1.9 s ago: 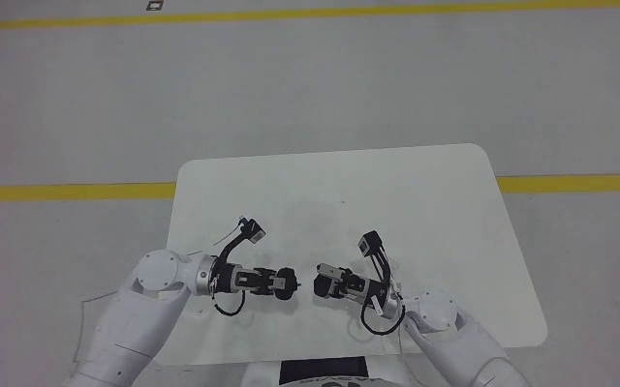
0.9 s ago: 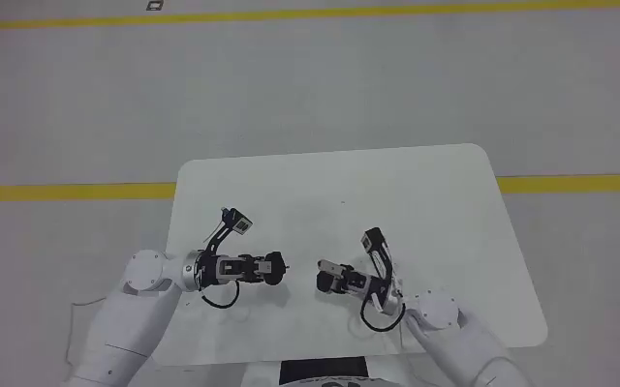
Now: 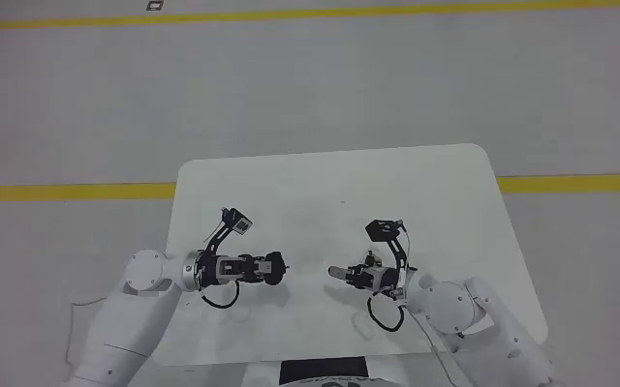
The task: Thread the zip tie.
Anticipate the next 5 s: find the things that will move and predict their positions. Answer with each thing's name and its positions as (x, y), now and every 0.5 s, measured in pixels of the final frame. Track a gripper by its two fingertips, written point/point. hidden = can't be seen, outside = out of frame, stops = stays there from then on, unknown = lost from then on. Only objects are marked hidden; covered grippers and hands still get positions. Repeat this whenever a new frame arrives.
robot's right gripper: (327, 272)/(367, 268) (337, 272)/(384, 263) (338, 278)/(385, 267) (340, 281)/(387, 269) (346, 275)/(388, 265) (361, 270)/(378, 266) (363, 269)/(376, 266) (364, 265)/(375, 263) (370, 267)/(370, 266) (369, 266)/(369, 266) (359, 270)/(377, 266)

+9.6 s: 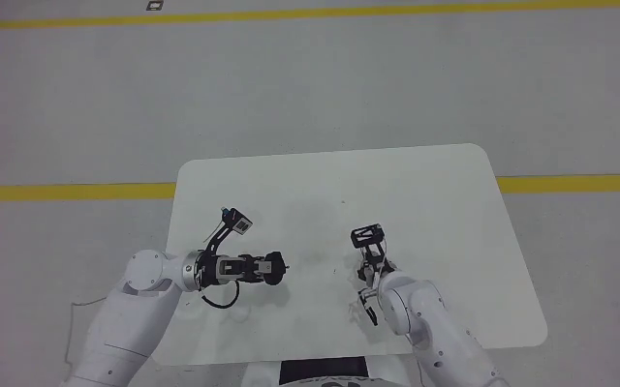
black zip tie: (282, 267) (282, 267) (282, 267) (282, 267) (282, 267) (288, 265) (297, 263) (306, 260) (310, 257) stops
black zip tie: (364, 263) (364, 261) (363, 261) (365, 256) (367, 250) (361, 247) (351, 246) (341, 245) (336, 245) (332, 245) (332, 243)
robot's left gripper: (284, 269)/(284, 268) (284, 269)/(284, 268) (284, 269)/(284, 268) (284, 269)/(284, 268) (284, 269)/(284, 268) (285, 268)/(285, 268) (305, 262)/(305, 262) (309, 261)/(309, 261) (314, 257)/(314, 257) stops
robot's right gripper: (365, 262)/(365, 262) (358, 263)/(375, 259) (357, 265)/(370, 262) (366, 260)/(367, 259) (363, 249)/(364, 249) (359, 240)/(359, 240) (339, 250)/(340, 250) (335, 245)/(336, 245) (327, 249)/(328, 248) (327, 244)/(327, 244) (326, 241)/(327, 240)

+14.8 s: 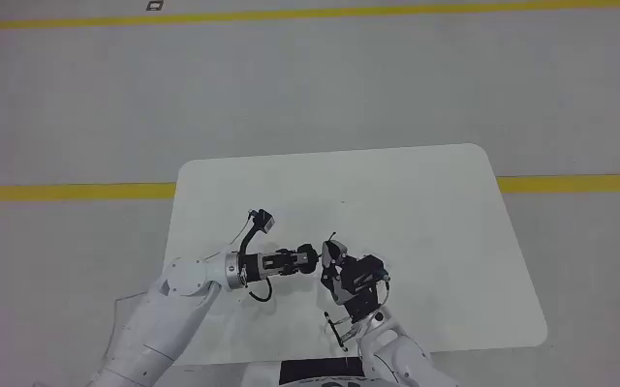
robot's right gripper: (323, 243)/(323, 243) (323, 243)/(324, 243) (323, 243)/(323, 243) (321, 244)/(322, 244) (322, 247)/(323, 246) (318, 250)/(319, 250) (320, 250)/(321, 250) (303, 265)/(354, 240) (316, 251)/(333, 243) (319, 248)/(320, 248) (322, 252)/(348, 241)

